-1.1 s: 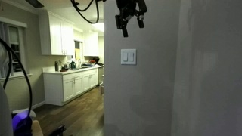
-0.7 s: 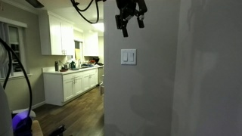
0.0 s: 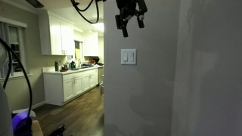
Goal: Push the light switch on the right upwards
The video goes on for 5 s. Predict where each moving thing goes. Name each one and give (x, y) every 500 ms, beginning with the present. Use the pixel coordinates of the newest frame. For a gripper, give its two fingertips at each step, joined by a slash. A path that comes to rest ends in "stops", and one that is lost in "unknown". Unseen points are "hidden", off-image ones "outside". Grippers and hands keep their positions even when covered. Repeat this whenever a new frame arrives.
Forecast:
black robot gripper: (126, 36)/(142, 27) (128, 39)/(143, 32) (135, 46)/(146, 42) (139, 50)/(143, 49) (138, 52)/(141, 51) (137, 53)/(139, 53) (134, 55)/(135, 55) (134, 56)/(135, 56) (136, 53)/(137, 53) (138, 47)/(140, 47) (138, 46)/(139, 46)

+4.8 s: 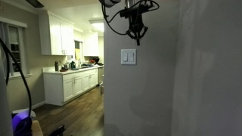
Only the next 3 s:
black robot gripper: (138, 45)/(139, 45) (138, 46)/(139, 46) (136, 49)/(137, 49) (131, 53)/(132, 53) (131, 56)/(132, 56) (132, 56)/(133, 56) (133, 57)/(134, 57)

